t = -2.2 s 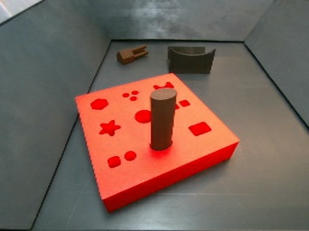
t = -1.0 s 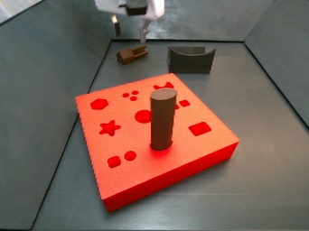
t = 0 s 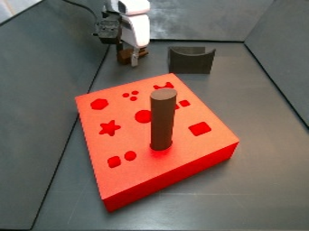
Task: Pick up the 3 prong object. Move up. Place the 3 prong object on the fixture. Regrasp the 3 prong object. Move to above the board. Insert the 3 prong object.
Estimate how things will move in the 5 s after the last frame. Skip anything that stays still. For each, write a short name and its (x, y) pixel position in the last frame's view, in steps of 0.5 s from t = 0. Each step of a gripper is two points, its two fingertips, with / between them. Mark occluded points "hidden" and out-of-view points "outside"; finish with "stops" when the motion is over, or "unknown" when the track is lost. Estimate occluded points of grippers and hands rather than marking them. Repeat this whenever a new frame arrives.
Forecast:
brown three-prong object: (131, 55) (132, 55) (132, 55) (133, 53) (134, 49) (133, 36) (132, 21) (132, 8) (133, 3) (134, 0) hidden
gripper: (135, 65)/(122, 56) (134, 66)/(121, 57) (130, 64)/(124, 60) (131, 65)/(125, 61) (132, 59)/(126, 55) (131, 46)/(125, 42) (130, 32)/(124, 28) (129, 15)/(122, 12) (134, 2)/outside outside outside

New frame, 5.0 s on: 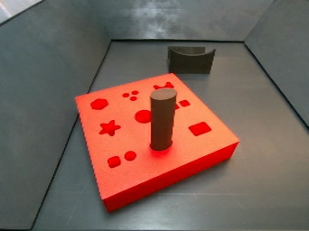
brown three-prong object: hidden (168, 1) (173, 6) (181, 16) (189, 25) (192, 34) (192, 44) (192, 48) stops
gripper: outside outside/(154, 0) (187, 5)/(171, 7) (203, 6)/(188, 7) (202, 23)/(188, 23) (200, 50)/(187, 49) (200, 54)/(187, 53) (210, 47)/(181, 46) (216, 23)/(184, 23) (222, 4)/(186, 2) (222, 2)/outside

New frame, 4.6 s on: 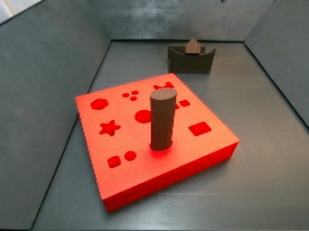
brown three-prong object: (192, 48) (192, 48) (192, 48) (192, 48) (192, 48) (192, 48) (192, 48) (192, 48) (192, 48) (192, 48) (195, 41)
gripper: (223, 2)/outside (222, 2)/outside (220, 2)/outside outside outside outside outside (210, 5)/(177, 4) (206, 27)/(176, 27) (203, 45)/(175, 45) (203, 52)/(176, 52)

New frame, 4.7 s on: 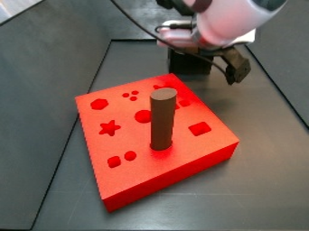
brown three-prong object: (192, 48) (197, 37) (202, 26) (207, 17) hidden hidden hidden hidden hidden hidden (137, 4)
gripper: (203, 50)/(175, 50) (198, 52)/(181, 52) (205, 36)/(192, 36) (216, 13)/(201, 13) outside outside outside outside outside outside outside

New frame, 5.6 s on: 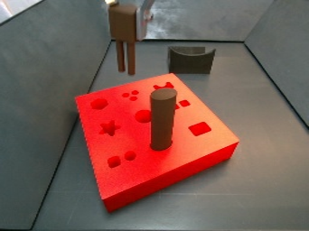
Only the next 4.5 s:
brown three-prong object: (125, 37) (125, 53) (128, 61) (130, 66) (131, 70) (133, 73) (132, 78) (134, 81) (135, 84) (133, 86)
red board with shaped holes: (154, 135) (154, 135) (154, 135) (155, 135) (156, 136) (157, 136) (158, 137) (160, 138) (160, 139) (158, 136)
gripper: (140, 39)/(120, 34) (138, 56)/(122, 50) (140, 64)/(124, 58) (140, 72)/(126, 65) (143, 72)/(128, 66) (145, 75)/(130, 70) (144, 77)/(129, 72) (148, 80)/(132, 75) (147, 83)/(132, 77) (143, 84)/(129, 78)

